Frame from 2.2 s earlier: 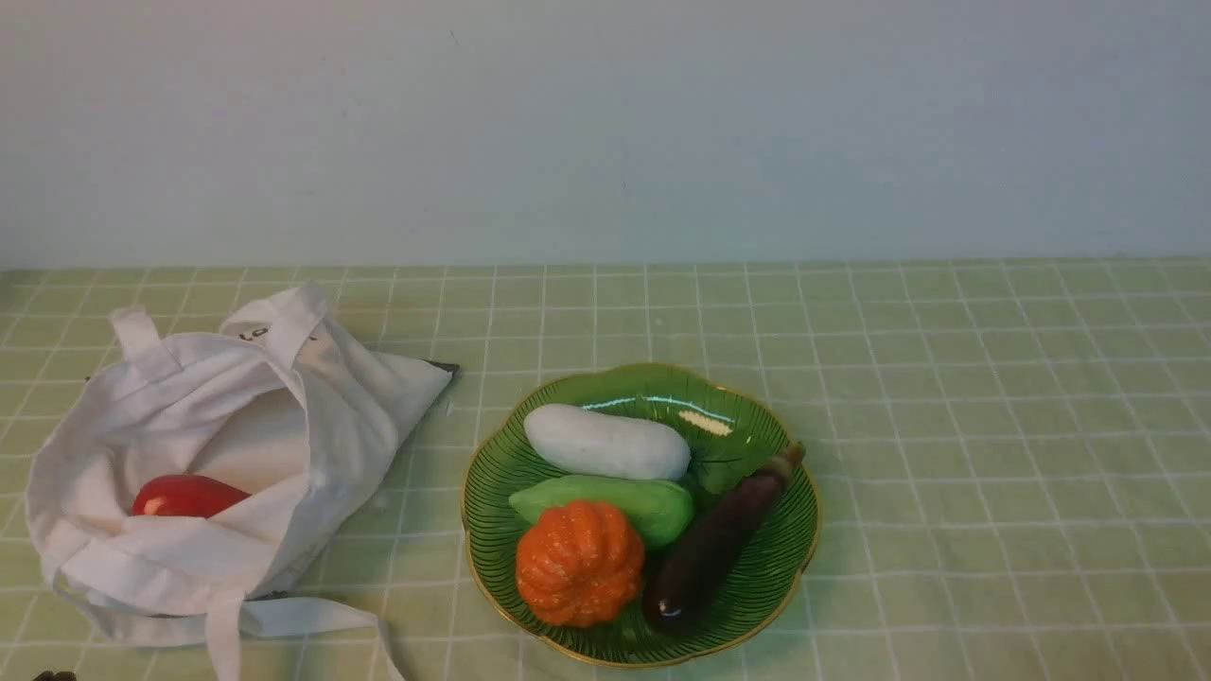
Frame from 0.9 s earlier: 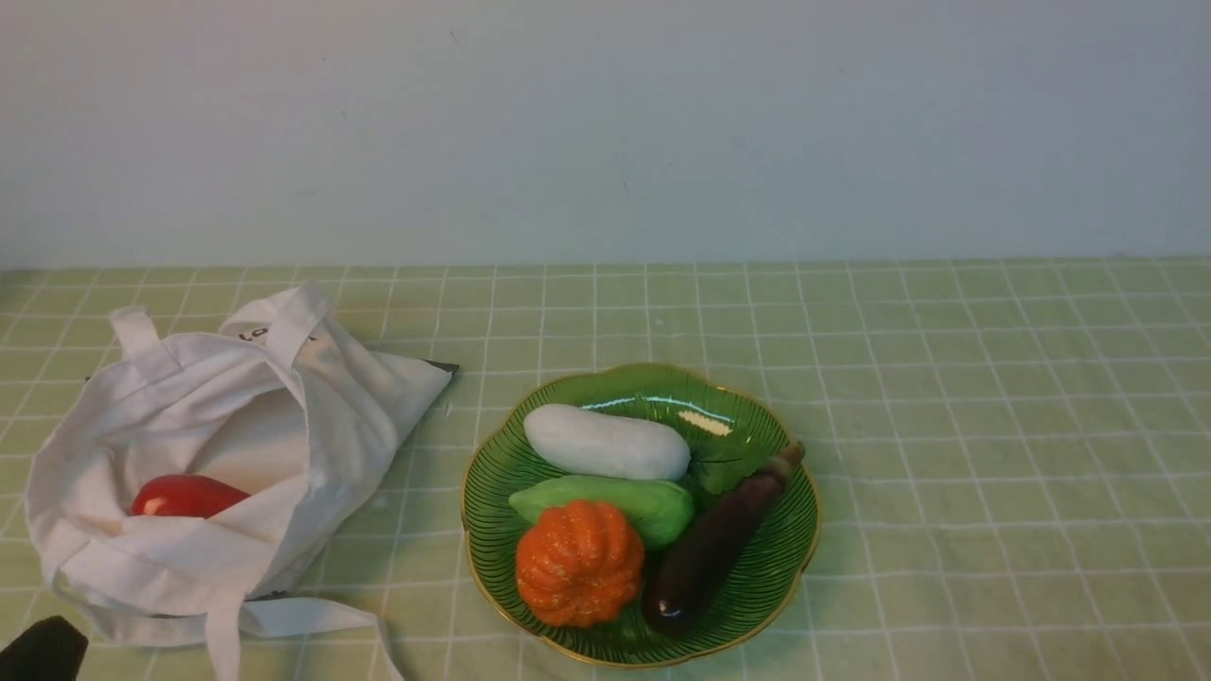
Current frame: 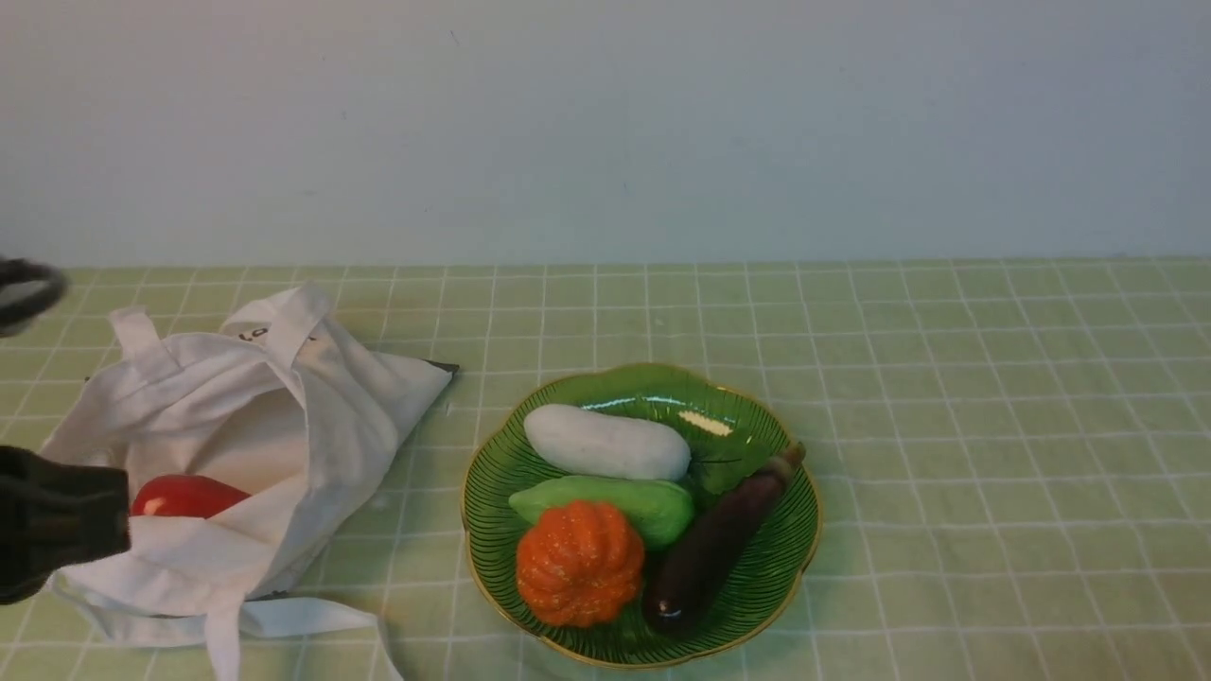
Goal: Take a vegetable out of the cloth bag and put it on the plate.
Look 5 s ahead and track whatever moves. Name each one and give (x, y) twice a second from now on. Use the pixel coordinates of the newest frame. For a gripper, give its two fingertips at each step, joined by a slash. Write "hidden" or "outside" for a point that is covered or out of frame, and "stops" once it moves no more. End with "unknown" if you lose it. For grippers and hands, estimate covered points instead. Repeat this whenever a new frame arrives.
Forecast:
red bell pepper: (191, 516) (191, 516) (191, 516) (191, 516) (191, 516) (191, 516) (191, 516) (190, 514) (159, 539) stops
white cloth tote bag: (227, 467) (227, 467) (227, 467) (227, 468) (227, 471) (227, 469) (227, 469) (226, 472) (201, 493) stops
robot's left gripper: (110, 491)/(110, 491) (126, 488)/(127, 488) (156, 419)/(191, 427) (149, 472)/(243, 495) (160, 485)/(239, 504) (171, 455)/(193, 460) (157, 427)/(166, 428) (151, 469)/(244, 492) (163, 511)/(247, 527) (181, 467)/(181, 467) (163, 468)/(194, 476)

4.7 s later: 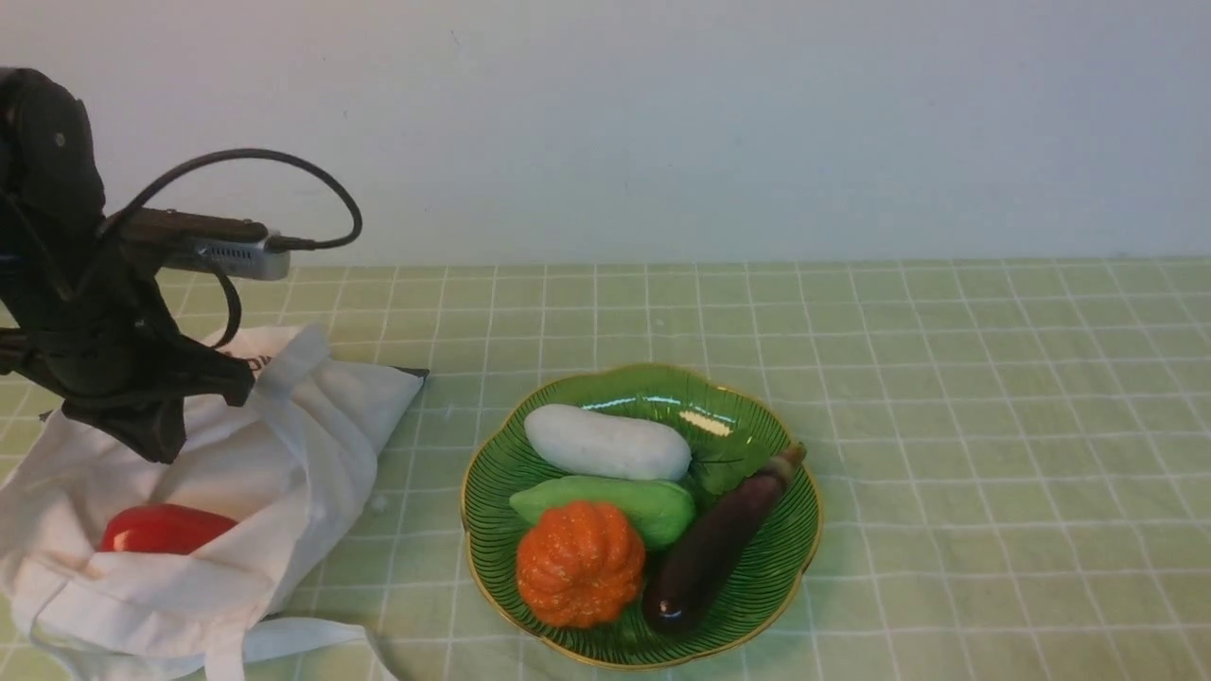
red bell pepper: (167, 545) (167, 545) (154, 554) (142, 564) (143, 564) (147, 562) (148, 562) (112, 560) (102, 558) (137, 475) (278, 424)
robot's left gripper: (169, 450)/(169, 450) (108, 457)/(186, 482) (126, 494)/(217, 524) (132, 516)/(208, 540) (182, 527)/(182, 527) (181, 498)/(191, 503) (132, 492)/(189, 539) (127, 537)/(189, 579) (118, 536)/(173, 569) (95, 411)/(163, 441) (256, 349)/(321, 384)

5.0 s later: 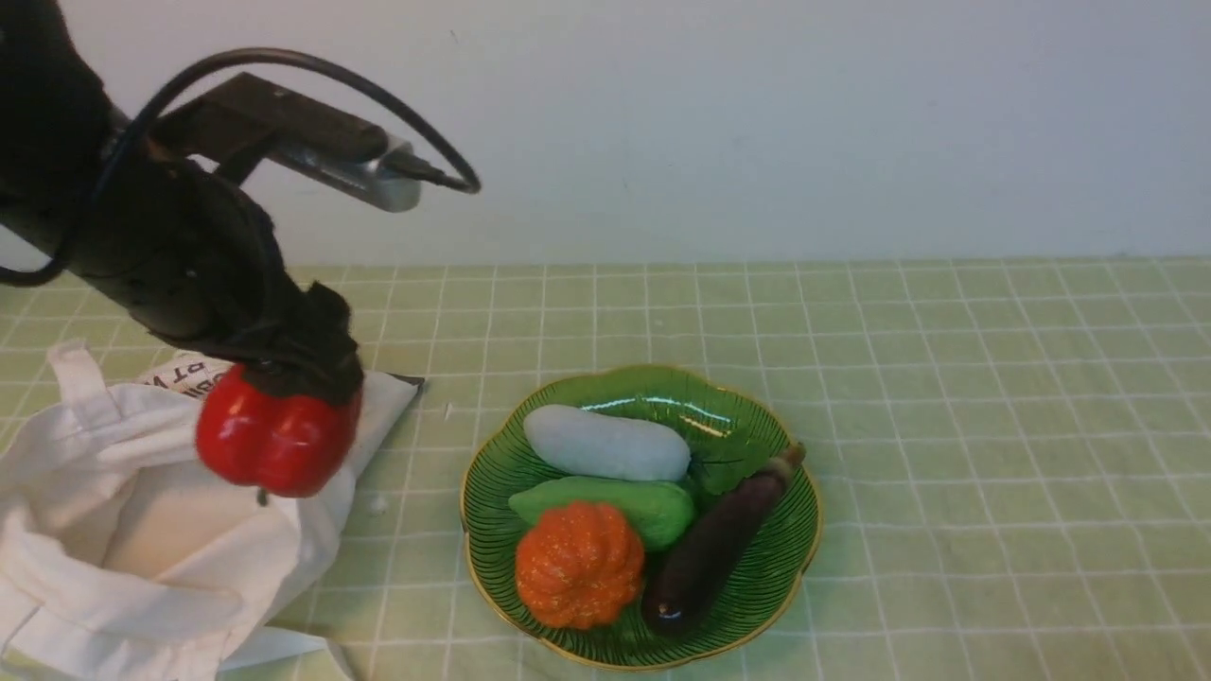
red bell pepper: (278, 424) (579, 435) (581, 448) (571, 441) stops
robot's left gripper: (256, 349)/(321, 384) (573, 372)/(633, 400) (586, 390)/(651, 417) (539, 346)/(620, 395) (354, 204)/(357, 205) (79, 377)/(79, 377) (32, 548)/(32, 548) outside outside outside outside

